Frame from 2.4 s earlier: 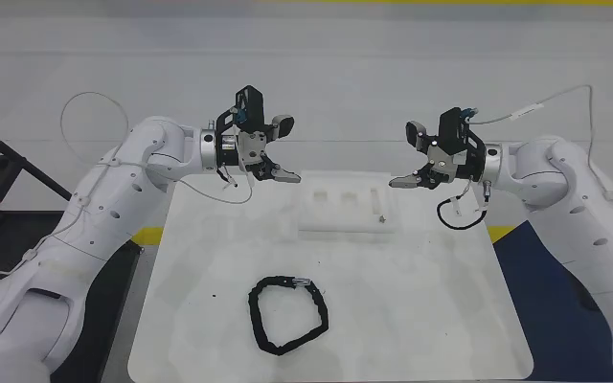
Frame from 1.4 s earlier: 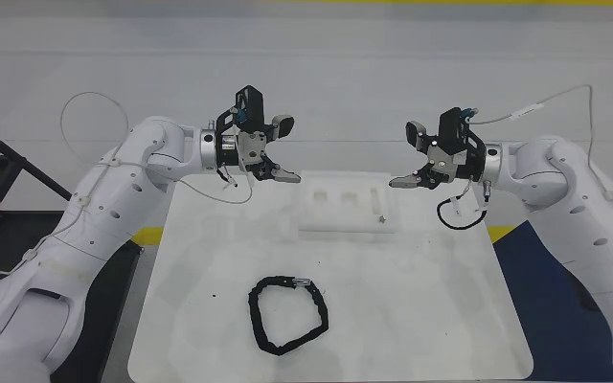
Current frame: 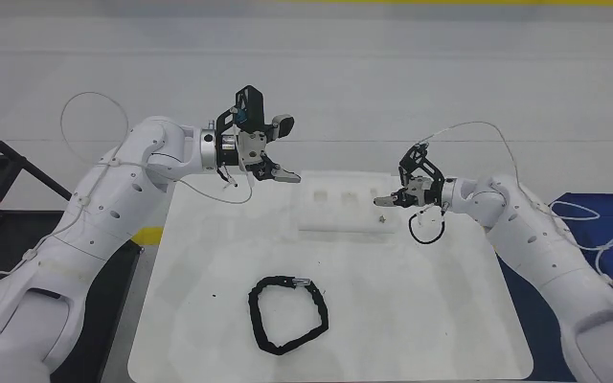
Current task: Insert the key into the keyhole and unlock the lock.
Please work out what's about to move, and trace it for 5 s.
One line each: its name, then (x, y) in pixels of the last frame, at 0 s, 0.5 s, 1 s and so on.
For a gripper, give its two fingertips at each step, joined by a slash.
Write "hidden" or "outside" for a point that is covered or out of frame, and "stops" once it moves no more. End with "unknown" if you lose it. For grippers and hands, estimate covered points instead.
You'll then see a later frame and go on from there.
robot's right gripper: (374, 204)/(395, 175) (364, 210)/(392, 197) (361, 206)/(396, 198) (360, 206)/(396, 198) (356, 214)/(393, 205) (353, 223)/(392, 214) (364, 223)/(388, 218) (372, 218)/(385, 216) (376, 219)/(382, 219) (379, 221)/(380, 221) (379, 215)/(380, 215)

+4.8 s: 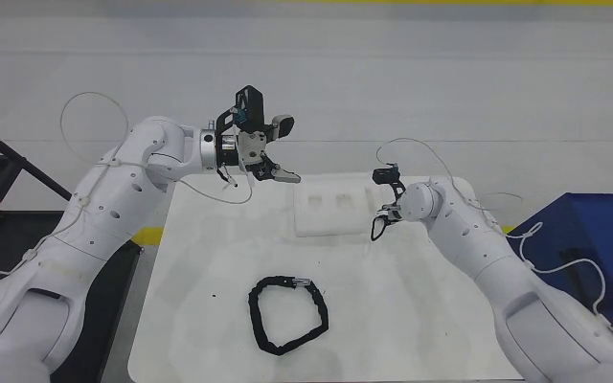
robot's left gripper: (292, 121)/(300, 182) (292, 121)/(300, 182) (292, 121)/(300, 182) (292, 121)/(300, 182) (292, 121)/(300, 182) (297, 145)/(302, 203) (292, 186)/(296, 238) (293, 218)/(291, 268) (298, 238)/(290, 288) (298, 238)/(290, 288) (296, 246)/(288, 298)
robot's right gripper: (379, 217)/(380, 217) (376, 212)/(376, 212) (368, 228)/(368, 228) (378, 228)/(378, 228) (383, 223)/(383, 223) stops

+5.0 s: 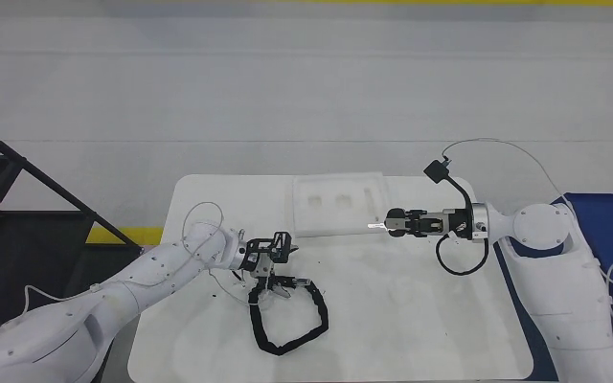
silver key: (380, 226) (380, 226) (380, 226) (380, 226) (380, 226) (383, 232) (387, 241) (386, 242) (383, 248) stops
black chain lock: (288, 314) (288, 314) (288, 314) (288, 313) (291, 309) (304, 289) (319, 272) (320, 270) (331, 269) (340, 268) (346, 263)
robot's left gripper: (296, 246)/(288, 298) (300, 256)/(288, 308) (302, 261)/(295, 298) (303, 279)/(302, 286) (307, 269)/(306, 276) (322, 259)/(321, 268) (334, 247)/(333, 256) (335, 246)/(333, 255) (346, 246)/(345, 255) (354, 239)/(354, 248) (360, 237)/(359, 246)
robot's right gripper: (383, 223)/(383, 223) (383, 223)/(383, 223) (383, 223)/(383, 223) (383, 223)/(383, 223) (383, 223)/(383, 223) (384, 227)/(384, 227) (390, 240)/(390, 240) (389, 240)/(390, 240) (383, 247)/(383, 247) (381, 254)/(381, 253) (377, 247)/(378, 247)

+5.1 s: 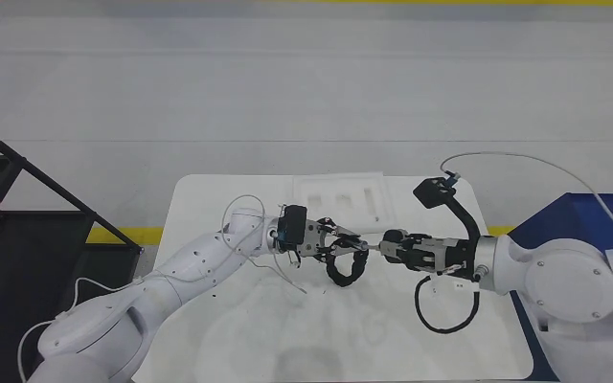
silver key: (379, 248) (380, 248) (378, 247) (377, 245) (375, 244) (371, 245) (368, 246) (363, 240) stops
black chain lock: (347, 262) (347, 260) (346, 260) (343, 259) (342, 259) (341, 261) (339, 263) (330, 257) stops
robot's left gripper: (360, 237)/(360, 246) (361, 235)/(360, 244) (360, 235)/(360, 244) (360, 235)/(360, 244) (361, 236)/(360, 244) (361, 236)/(361, 245) (357, 237)/(357, 245) (348, 229)/(348, 238) stops
robot's right gripper: (378, 246)/(378, 246) (380, 245)/(380, 245) (378, 244)/(379, 244) (377, 243)/(378, 242) (375, 242)/(375, 242) (372, 242)/(373, 242) (361, 248)/(389, 228) (365, 274)/(394, 217) (360, 277)/(387, 217) (374, 276)/(390, 208) (370, 273)/(381, 209)

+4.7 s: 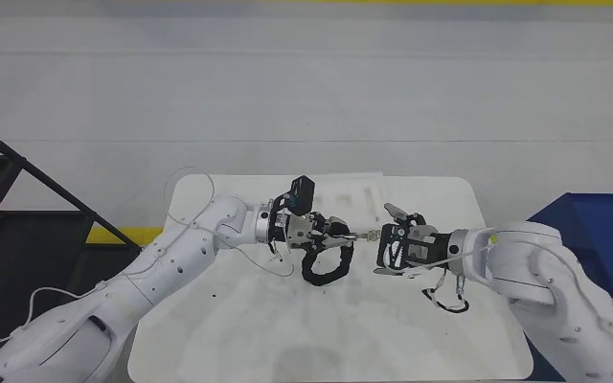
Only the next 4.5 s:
silver key: (364, 237) (365, 237) (367, 240) (365, 240) (357, 241) (345, 241) (328, 251) (324, 258) stops
black chain lock: (328, 259) (329, 259) (330, 261) (329, 262) (331, 271) (326, 273) (321, 274) stops
robot's left gripper: (350, 231)/(350, 239) (352, 233)/(352, 240) (352, 235)/(351, 242) (351, 237)/(350, 244) (350, 239)/(350, 247) (333, 238)/(332, 245) (311, 249)/(312, 255) (310, 231)/(312, 270) (295, 152)/(301, 204) (268, 108)/(278, 161)
robot's right gripper: (375, 276)/(386, 208) (367, 264)/(375, 220) (366, 247)/(368, 234) (364, 241)/(364, 240) (362, 239)/(362, 238) (365, 263)/(382, 215) (370, 268)/(386, 213) (374, 252)/(386, 199) (394, 211)/(404, 155) (401, 192)/(411, 136)

